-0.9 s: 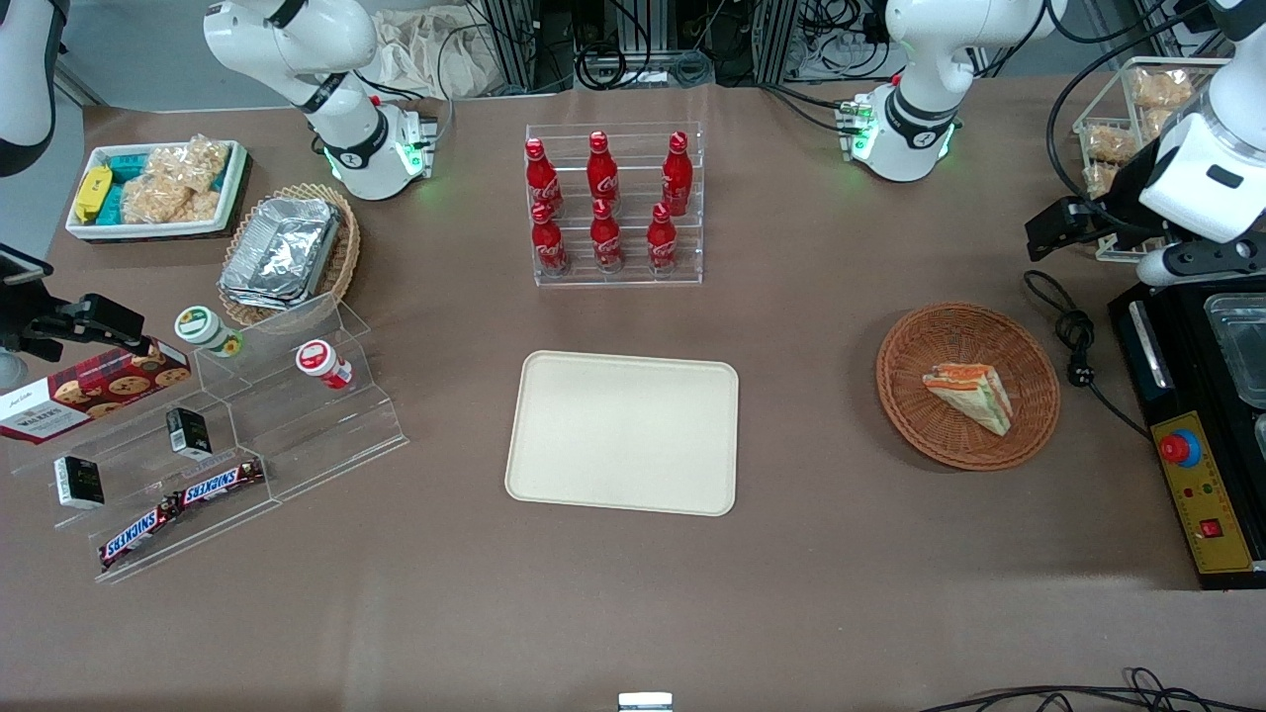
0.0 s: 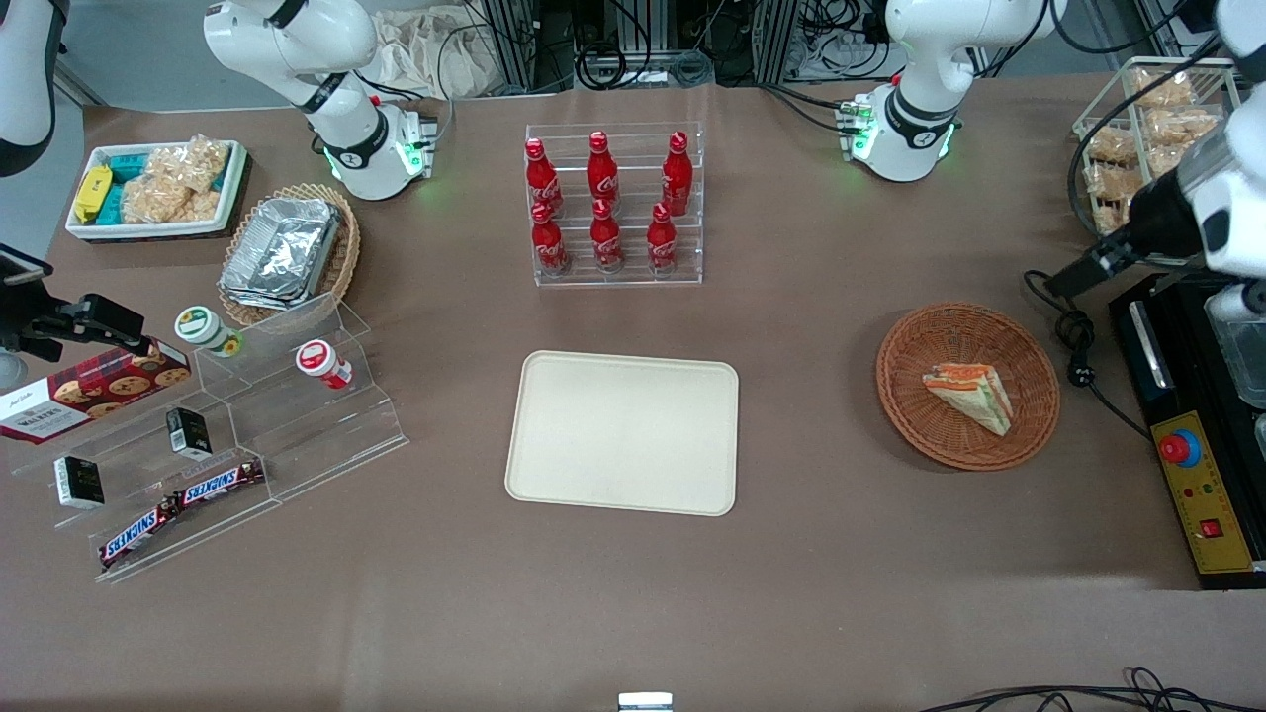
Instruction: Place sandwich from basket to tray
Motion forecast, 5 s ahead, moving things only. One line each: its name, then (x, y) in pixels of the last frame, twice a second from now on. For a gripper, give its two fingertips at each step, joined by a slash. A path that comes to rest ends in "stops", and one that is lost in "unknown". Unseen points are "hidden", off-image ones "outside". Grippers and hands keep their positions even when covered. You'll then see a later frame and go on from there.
wrapped triangular sandwich: (971, 394) (971, 394) (971, 394) (973, 394) (978, 394) (946, 387) (864, 370) (771, 380) (708, 401) (701, 422) (702, 429)
gripper: (1056, 300)/(1112, 259) (989, 356)/(1024, 308) (965, 383)/(989, 335) (957, 399)/(977, 353) (965, 401)/(978, 368) (978, 392)/(986, 376) (874, 360)/(884, 352) (738, 340)/(750, 337) (702, 370)/(713, 370) (695, 414)/(716, 414) (681, 436)/(733, 425)

